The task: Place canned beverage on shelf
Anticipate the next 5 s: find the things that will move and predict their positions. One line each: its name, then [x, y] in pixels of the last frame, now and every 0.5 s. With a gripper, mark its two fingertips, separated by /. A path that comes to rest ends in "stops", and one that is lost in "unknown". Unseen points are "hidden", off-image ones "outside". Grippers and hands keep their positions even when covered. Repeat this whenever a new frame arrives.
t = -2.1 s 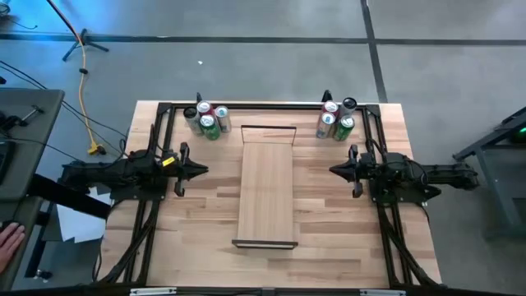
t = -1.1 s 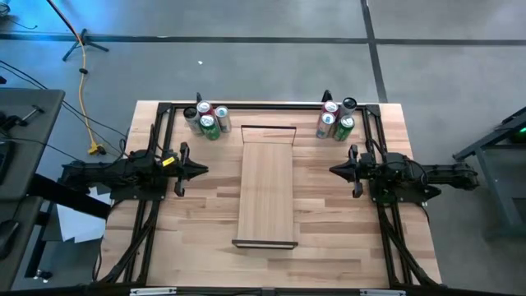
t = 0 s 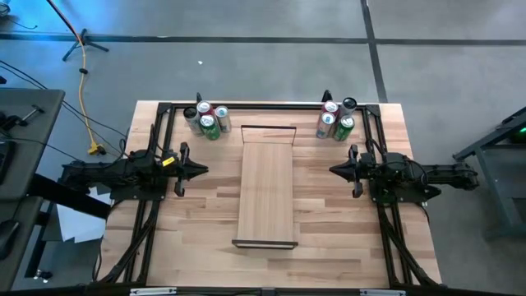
robot's left gripper: [208, 170]/[208, 170] [208, 170]/[208, 170] [208, 170]/[208, 170] [208, 170]/[208, 170] [208, 170]/[208, 170] [208, 170]/[208, 170] [208, 170]/[208, 170] [208, 170]/[208, 170] [206, 166]/[206, 167] [187, 145]/[187, 145] [184, 137]/[183, 137]

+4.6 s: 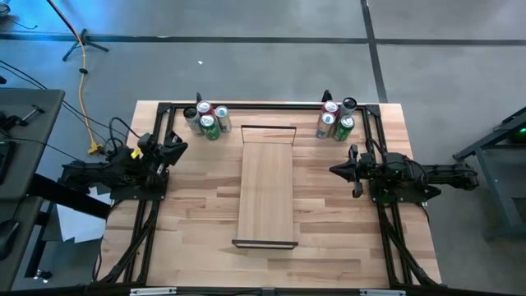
tall silver can with black top: [194, 121] [194, 121] [194, 121] [194, 121] [194, 121] [194, 121] [194, 121] [194, 121] [193, 122] [192, 114] [197, 94]
robot's left gripper: [188, 145]/[188, 145] [183, 133]/[183, 134] [195, 103]/[200, 110] [184, 78]/[201, 84] [183, 88]/[200, 92] [180, 101]/[196, 106] [182, 114]/[197, 115] [183, 113]/[199, 115] [185, 113]/[194, 114] [179, 110]/[187, 110] [171, 86]/[179, 86]

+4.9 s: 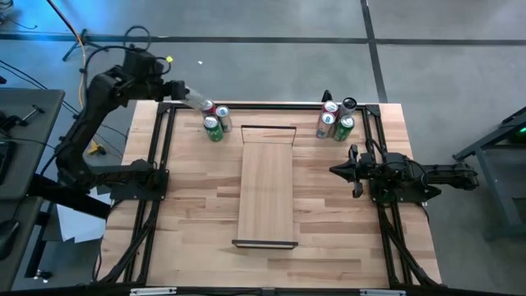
tall silver can with black top: [192, 98] [217, 79] [255, 123] [225, 153] [192, 164] [183, 165] stops
robot's left gripper: [174, 91]/[182, 91] [197, 73]/[201, 76] [235, 107]/[233, 114] [250, 125]/[250, 128] [242, 128]/[242, 130] [218, 125]/[221, 132] [195, 136]/[199, 152] [192, 150]/[191, 166] [190, 158]/[184, 173] [191, 161]/[184, 175] [190, 164]/[185, 173]

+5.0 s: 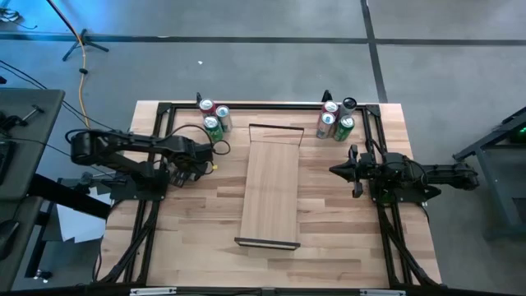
tall silver can with black top: [183, 165] [187, 160] [208, 141] [225, 125] [226, 124] [228, 127] [238, 135] [243, 134] [245, 134] [248, 134] [266, 134]
robot's left gripper: [190, 164]/[185, 173] [199, 158]/[196, 168] [220, 131]/[222, 140] [231, 116]/[234, 124] [231, 116]/[234, 124] [233, 119]/[236, 127] [245, 126]/[247, 135] [249, 124]/[249, 133] [254, 125]/[255, 135] [254, 124]/[255, 135] [239, 121]/[241, 135]
robot's right gripper: [329, 169]/[329, 169] [329, 169]/[329, 169] [329, 169]/[329, 169] [329, 169]/[329, 169] [341, 149]/[341, 149] [339, 132]/[339, 132] [289, 145]/[292, 134] [253, 152]/[257, 135] [240, 153]/[244, 136] [242, 149]/[245, 137] [263, 144]/[266, 132]

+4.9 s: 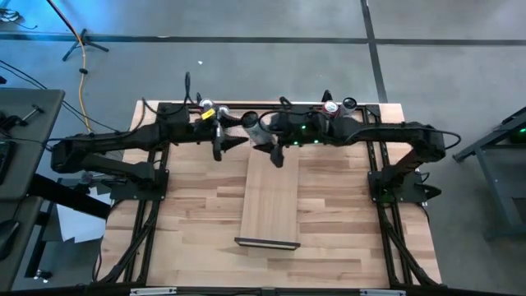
tall silver can with black top: [257, 132] [302, 146] [289, 147] [275, 148] [261, 150] [260, 147] [260, 146] [260, 146] stops
robot's left gripper: [245, 122]/[247, 135] [232, 122]/[236, 135] [243, 113]/[248, 124] [243, 113]/[248, 123] [243, 114]/[248, 123] [243, 114]/[248, 123] [243, 114]/[248, 123] [243, 114]/[248, 123] [243, 114]/[248, 123] [234, 110]/[239, 119] [227, 104]/[232, 114]
robot's right gripper: [256, 145]/[259, 133] [294, 160]/[298, 151] [287, 157]/[293, 149] [267, 157]/[273, 149] [253, 157]/[260, 148] [254, 155]/[261, 145] [254, 155]/[261, 145] [254, 155]/[262, 146] [254, 158]/[263, 146] [259, 162]/[269, 147] [279, 170]/[285, 153]

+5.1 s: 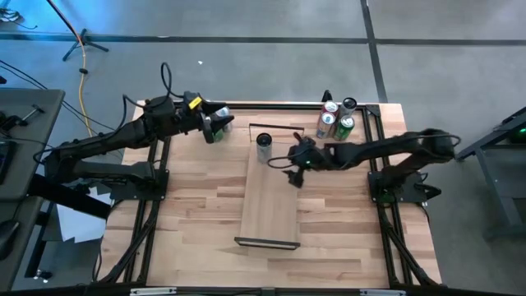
robot's left gripper: [227, 105]/[232, 115] [225, 112]/[231, 122] [226, 144]/[226, 144] [226, 150]/[226, 150] [225, 146]/[225, 146] stops
robot's right gripper: [284, 171]/[290, 154] [307, 165]/[309, 155] [311, 143]/[307, 137] [278, 166]/[283, 151] [269, 168]/[270, 167] [268, 162]/[268, 162] [267, 156]/[267, 156] [265, 151]/[265, 151] [261, 154]/[261, 154] [274, 143]/[274, 143] [269, 136]/[269, 136]

